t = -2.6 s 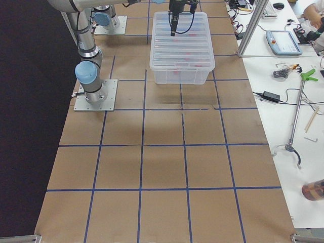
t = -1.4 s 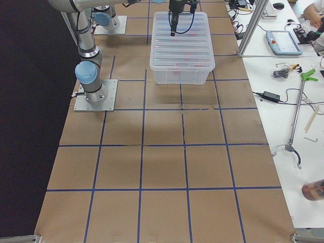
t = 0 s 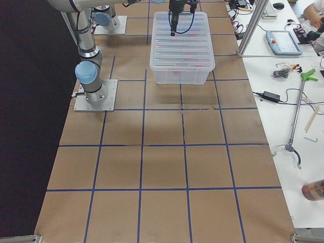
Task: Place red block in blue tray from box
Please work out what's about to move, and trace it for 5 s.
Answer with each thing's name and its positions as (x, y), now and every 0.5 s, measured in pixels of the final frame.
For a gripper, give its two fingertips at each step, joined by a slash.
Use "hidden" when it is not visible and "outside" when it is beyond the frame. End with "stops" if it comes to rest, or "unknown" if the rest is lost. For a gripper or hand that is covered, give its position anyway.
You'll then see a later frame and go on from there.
clear plastic box lid: (182, 41) (182, 41) (182, 41) (182, 41) (182, 41) (182, 41) (182, 42) (182, 43) (182, 48) (182, 53) (182, 59)
robot's right gripper: (174, 26)/(172, 36) (174, 26)/(173, 36) (176, 32)/(175, 42) (177, 45)/(176, 56) (177, 55)/(176, 66) (177, 62)/(177, 73) (176, 67)/(177, 78) (175, 71)/(176, 82) (175, 77)/(176, 89) (175, 84)/(176, 96) (174, 91)/(176, 103)

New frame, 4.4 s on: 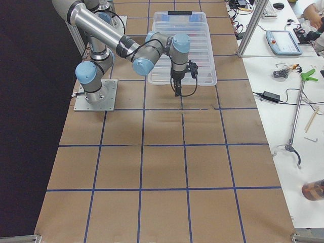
clear plastic box lid: (182, 53) (182, 59) (182, 62) (182, 64) stops
robot's left gripper: outside outside outside (179, 8)/(167, 9) (179, 21)/(167, 21) (179, 30)/(168, 30) (180, 35)/(170, 35) (179, 39)/(170, 38) (177, 37)/(173, 37) (176, 25)/(172, 26) (176, 8)/(172, 9)
robot's right gripper: (175, 83)/(176, 95) (175, 90)/(176, 102) (173, 96)/(174, 109) (174, 99)/(175, 111) (174, 97)/(174, 109) (171, 86)/(169, 98) (174, 60)/(172, 72) (178, 38)/(176, 49) (178, 25)/(176, 35) stops

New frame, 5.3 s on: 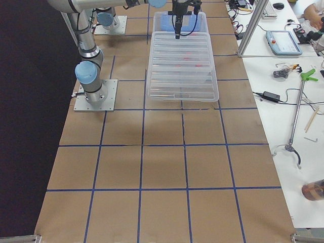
clear plastic box lid: (183, 66) (183, 66) (183, 66) (183, 66) (183, 65) (183, 64) (183, 62) (183, 59) (183, 56) (182, 53) (182, 49)
robot's left gripper: (177, 2)/(173, 3) (181, 3)/(177, 4) (184, 12)/(180, 12) (181, 17)/(177, 17) (180, 19)/(176, 19) (184, 13)/(175, 14) outside/(172, 0) outside outside outside outside
robot's right gripper: (179, 29)/(178, 39) (182, 52)/(182, 64) (185, 88)/(186, 102) (183, 105)/(183, 119) (179, 107)/(178, 120) (177, 102)/(176, 115) (179, 97)/(178, 110) (180, 94)/(179, 106) (181, 90)/(180, 102) (177, 87)/(177, 99) (175, 83)/(174, 95)

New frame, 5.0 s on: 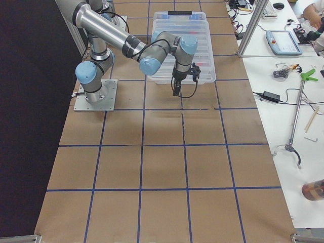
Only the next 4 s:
clear plastic box lid: (182, 50) (182, 47) (181, 44) (181, 41) stops
robot's right gripper: (175, 83)/(174, 95) (175, 79)/(175, 91) (176, 76)/(176, 88) (175, 71)/(176, 83) (177, 70)/(177, 82) (183, 61)/(184, 73) (182, 37)/(182, 47) (177, 30)/(176, 39) (175, 29)/(174, 39)

